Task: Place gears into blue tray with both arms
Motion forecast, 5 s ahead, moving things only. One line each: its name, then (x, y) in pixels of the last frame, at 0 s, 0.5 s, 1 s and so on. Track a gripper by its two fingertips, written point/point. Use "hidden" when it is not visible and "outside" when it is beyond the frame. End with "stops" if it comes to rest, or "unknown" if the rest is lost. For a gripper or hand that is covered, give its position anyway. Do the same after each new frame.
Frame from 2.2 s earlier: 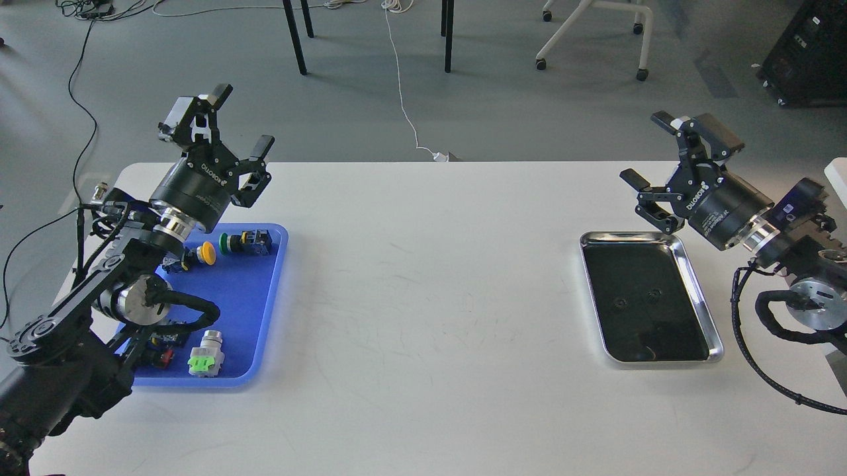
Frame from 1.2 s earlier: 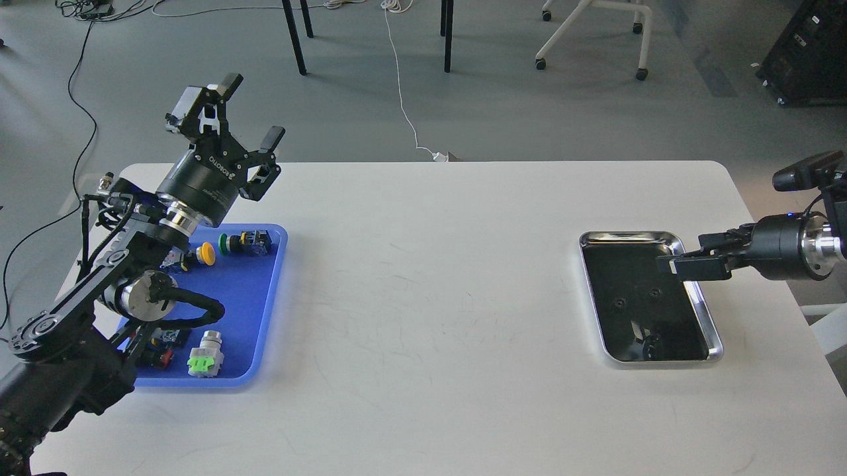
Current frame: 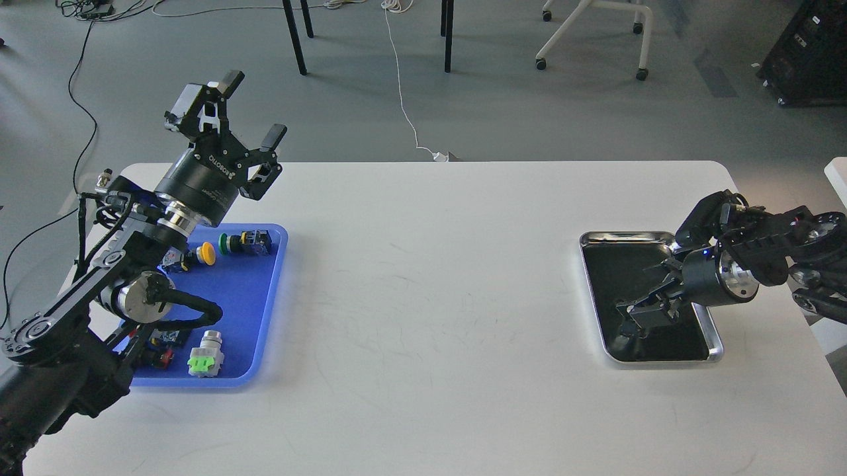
small black gear: (621, 303) (621, 303) (621, 303) (621, 303) (621, 303) (618, 298) (565, 299) (492, 302) (432, 304) (433, 307) (433, 313)
robot's right gripper: (624, 310)/(648, 279) (623, 313)/(640, 290) (618, 311)/(632, 292) (618, 309)/(628, 295) (620, 307)/(626, 299) (619, 306)/(624, 298) (616, 285)/(622, 277) (510, 271)/(515, 263) (433, 304)/(438, 294) (433, 310)/(439, 301) (416, 322)/(442, 286)

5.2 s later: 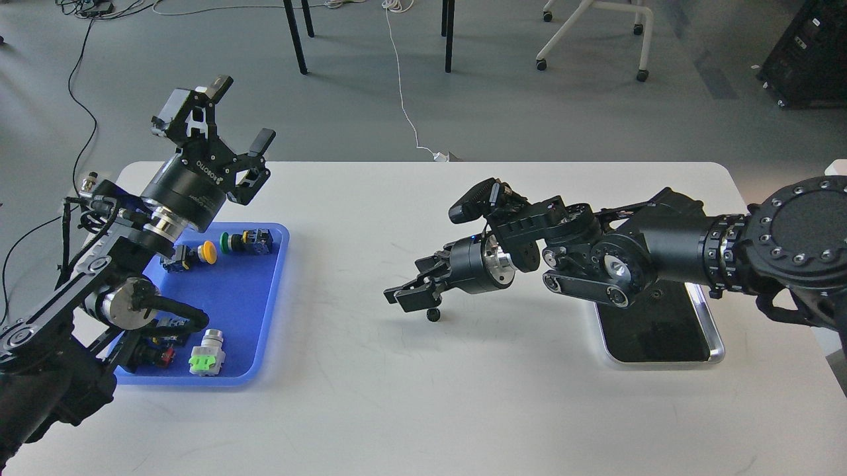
small black gear: (433, 315) (433, 315) (433, 315) (433, 315) (433, 315) (433, 315) (433, 315) (435, 316) (408, 271) (281, 262) (203, 286)
robot's left gripper: (224, 77)/(268, 126) (221, 70)/(264, 119) (329, 112)/(338, 148) (438, 242)/(407, 217) (446, 314)/(422, 274) (457, 336)/(437, 298) (451, 329)/(435, 300) (441, 317)/(438, 312) (443, 273)/(441, 268) (283, 253)/(279, 247) (201, 289)/(195, 282)
robot's right gripper: (391, 287)/(423, 260) (503, 114)/(505, 155) (681, 135)/(637, 182) (711, 176)/(666, 220) (712, 182)/(667, 225) (712, 186)/(668, 229) stops

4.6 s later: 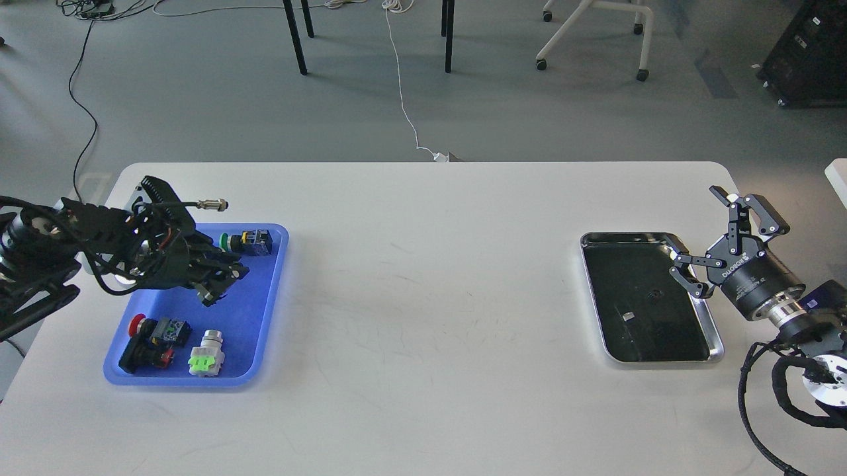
small black gear: (240, 271) (192, 290) (182, 295) stops
robot's left gripper: (245, 269)/(241, 263) (194, 291)/(185, 282) (194, 298)/(167, 271) (294, 182)/(264, 186) (264, 86)/(291, 133) (248, 110)/(284, 158) (251, 119)/(287, 166) stops
robot's right gripper: (715, 188)/(671, 232) (715, 188)/(670, 232) (714, 188)/(670, 232) (714, 188)/(670, 232) (710, 165)/(673, 213) (636, 217)/(672, 224) (636, 281)/(672, 254) (646, 304)/(677, 274) (647, 305)/(669, 284) (647, 306)/(662, 291) (647, 302)/(655, 295)

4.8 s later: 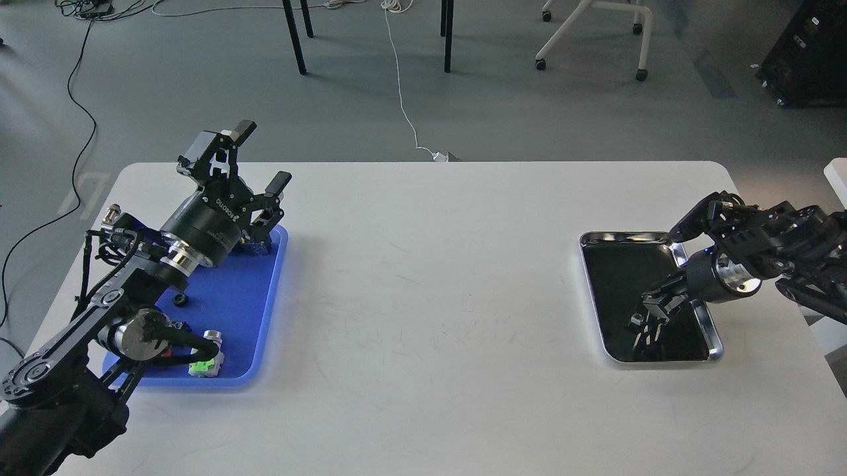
small black gear: (650, 296) (642, 288) (580, 262) (483, 283) (429, 318) (424, 327) (420, 333) stops
robot's left gripper: (248, 122)/(285, 168) (247, 121)/(284, 167) (248, 121)/(285, 167) (248, 121)/(285, 168) (247, 120)/(284, 167) (247, 121)/(284, 168) (244, 120)/(282, 166) (219, 94)/(263, 139) (290, 124)/(298, 158) (410, 272)/(383, 231) (447, 332)/(429, 290)
robot's right gripper: (648, 302)/(657, 294) (644, 300)/(651, 293) (609, 252)/(615, 244) (475, 285)/(481, 277) (421, 329)/(427, 320) (415, 342)/(429, 320) (421, 294)/(453, 271) (523, 148)/(531, 188) (663, 140)/(620, 186) (690, 171)/(643, 214) (694, 171)/(646, 214)

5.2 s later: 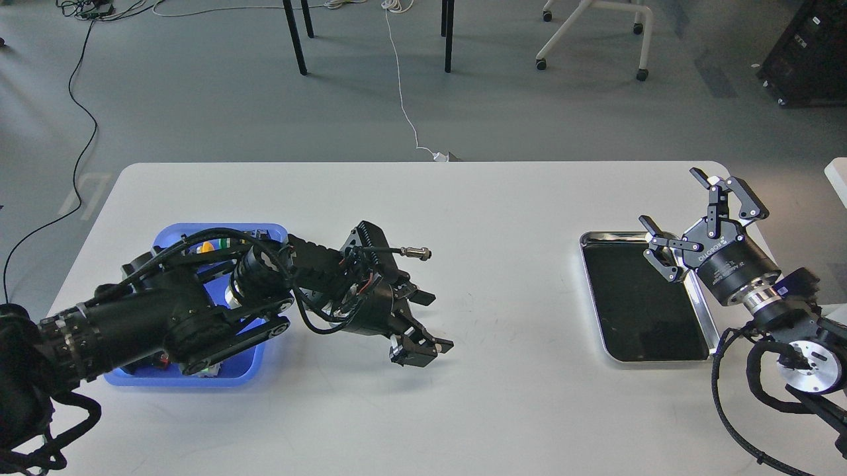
small black gear: (420, 333) (420, 333) (420, 333) (420, 333) (422, 334) (389, 285) (255, 278) (225, 293) (213, 303) stops
robot's left gripper: (453, 342)/(436, 304) (448, 341)/(433, 310) (439, 339)/(425, 312) (436, 342)/(426, 322) (428, 333)/(425, 328) (391, 275)/(388, 269) (251, 273)/(247, 266) (227, 301)/(213, 285) (248, 271)/(213, 239) (278, 106)/(278, 142) (240, 139)/(271, 181)

